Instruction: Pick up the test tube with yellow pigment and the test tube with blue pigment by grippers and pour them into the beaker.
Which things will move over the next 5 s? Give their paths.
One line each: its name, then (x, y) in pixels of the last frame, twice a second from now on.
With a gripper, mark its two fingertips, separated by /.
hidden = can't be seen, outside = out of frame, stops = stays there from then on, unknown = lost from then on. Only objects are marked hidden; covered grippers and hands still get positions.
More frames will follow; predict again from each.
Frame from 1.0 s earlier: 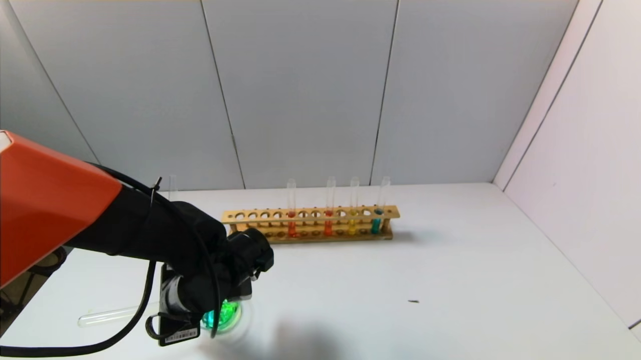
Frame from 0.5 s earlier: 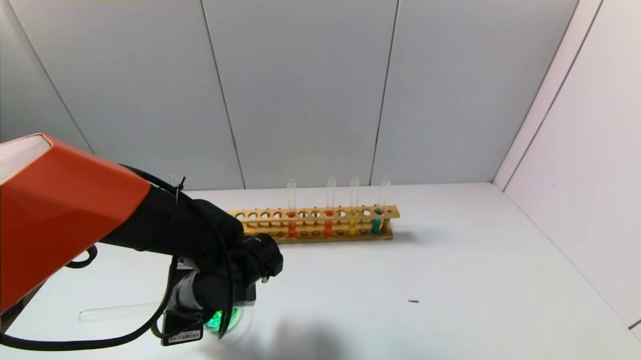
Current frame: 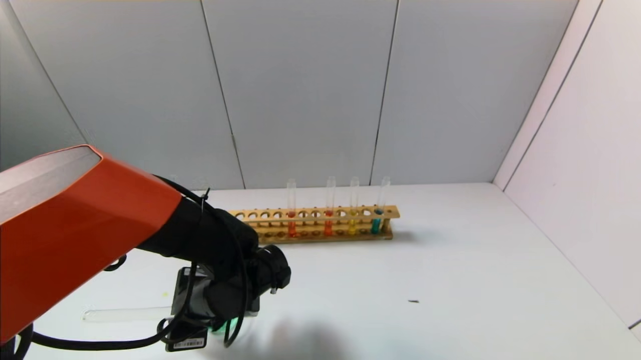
clear test tube with yellow residue: (149, 313) (154, 314) (156, 312) (162, 293) (157, 268) (169, 212) (144, 181) (145, 180) (150, 184) (158, 189) (162, 198)
robot's left gripper: (177, 308)/(176, 317) (180, 309)/(179, 319) (183, 307)/(181, 316) (190, 280)/(192, 289) (183, 241)/(189, 248) (177, 192)/(186, 194) (142, 162)/(151, 162) (132, 165)/(140, 165) (145, 171)/(152, 170) (158, 174)/(165, 174) (162, 182)/(168, 182)

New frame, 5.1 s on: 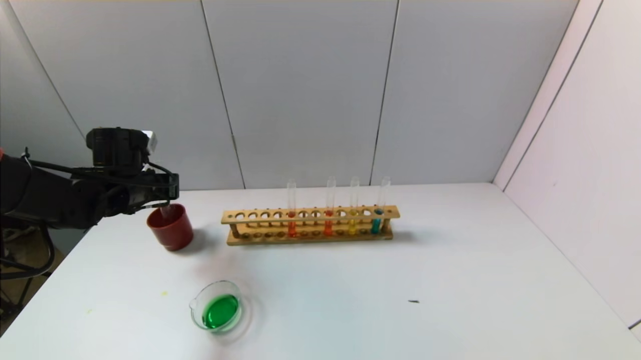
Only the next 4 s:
clear test tube with yellow residue: (163, 200) (169, 209) stops
robot's left gripper: (162, 185)/(169, 185) (164, 200)/(171, 200) (152, 199)/(181, 197) (131, 191)/(179, 191) (59, 180)/(127, 181) outside outside outside outside

